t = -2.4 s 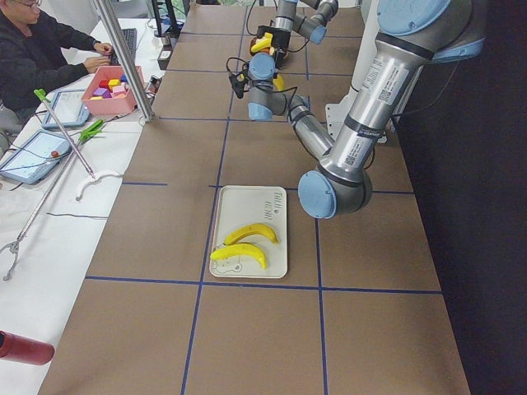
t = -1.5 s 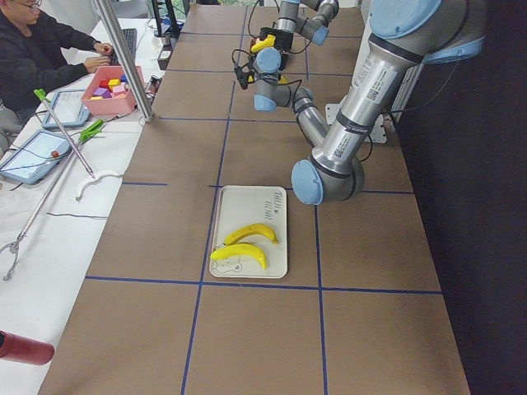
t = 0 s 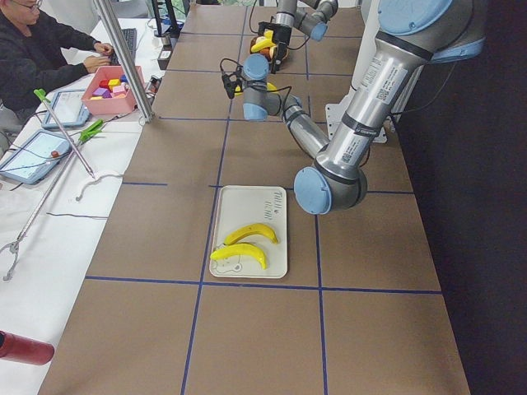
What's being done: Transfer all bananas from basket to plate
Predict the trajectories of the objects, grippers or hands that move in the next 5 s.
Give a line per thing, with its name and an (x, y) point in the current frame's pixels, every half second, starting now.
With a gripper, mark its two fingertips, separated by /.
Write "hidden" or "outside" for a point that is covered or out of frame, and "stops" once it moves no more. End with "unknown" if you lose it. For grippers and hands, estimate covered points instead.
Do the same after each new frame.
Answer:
yellow banana: (256, 87) (254, 142) (252, 197) (252, 215) (252, 221) stops
yellow banana: (266, 44) (266, 44) (266, 44) (266, 44) (266, 44) (266, 44) (266, 44) (266, 44) (261, 44) (255, 44) (249, 44)
robot's left gripper: (246, 93)/(243, 86) (232, 149)/(230, 142) (238, 209)/(237, 202) (241, 222)/(237, 205) (240, 211)/(237, 191) (237, 198)/(234, 178) (237, 195)/(234, 176) (236, 193)/(233, 173) (236, 192)/(233, 173) (237, 191)/(233, 171) (238, 185)/(235, 166)
robot's right gripper: (276, 71)/(273, 73) (263, 61)/(263, 58) (258, 56)/(256, 50) (255, 52)/(252, 44) (257, 42)/(253, 34) (263, 41)/(260, 32) (266, 43)/(263, 35) (271, 45)/(268, 38) (271, 45)/(270, 41) (267, 30)/(266, 27) (254, 38)/(253, 36)

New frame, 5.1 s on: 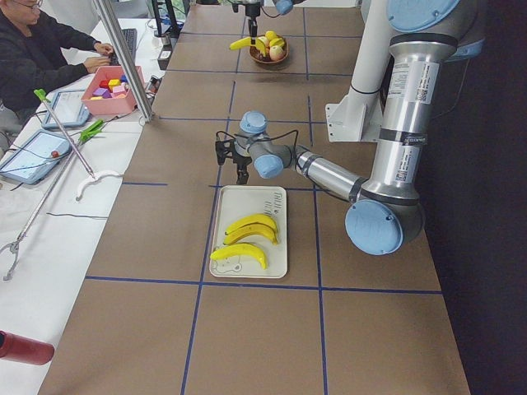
yellow banana: (249, 44) (246, 75) (249, 83) (254, 88) (257, 92) (259, 93) (261, 94) (253, 106) (251, 133) (253, 167) (252, 189)
robot's left gripper: (238, 182)/(235, 163) (239, 148)/(234, 128) (250, 108)/(244, 88) (253, 99)/(246, 80) (254, 102)/(247, 83) (255, 101)/(250, 86) (254, 98)/(251, 91) (248, 104)/(245, 96) (238, 136)/(236, 129) (241, 176)/(239, 169) (242, 194)/(238, 182)
robot's right gripper: (253, 43)/(252, 41) (251, 78)/(251, 77) (259, 90)/(258, 91) (265, 93)/(263, 94) (269, 95)/(268, 96) (270, 94)/(268, 96) (269, 93)/(267, 95) (270, 85)/(267, 89) (275, 69)/(272, 72) (257, 53)/(255, 50) (242, 37)/(239, 30)

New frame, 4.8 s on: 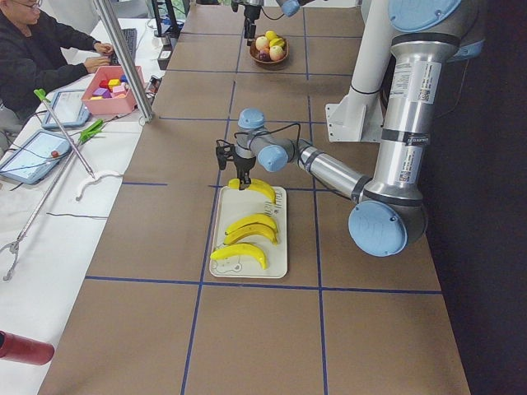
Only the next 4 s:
yellow banana: (254, 187) (250, 191) (247, 195) stops
robot's left gripper: (241, 189)/(239, 181) (241, 197)/(237, 179) (230, 200)/(229, 180) (224, 238)/(228, 213) (230, 285)/(236, 255) (236, 292)/(241, 261) stops
robot's right gripper: (248, 45)/(246, 38) (237, 26)/(234, 20) (243, 14)/(240, 8) (247, 9)/(244, 2) (248, 9)/(246, 2) (252, 9)/(251, 3) (254, 4)/outside outside outside

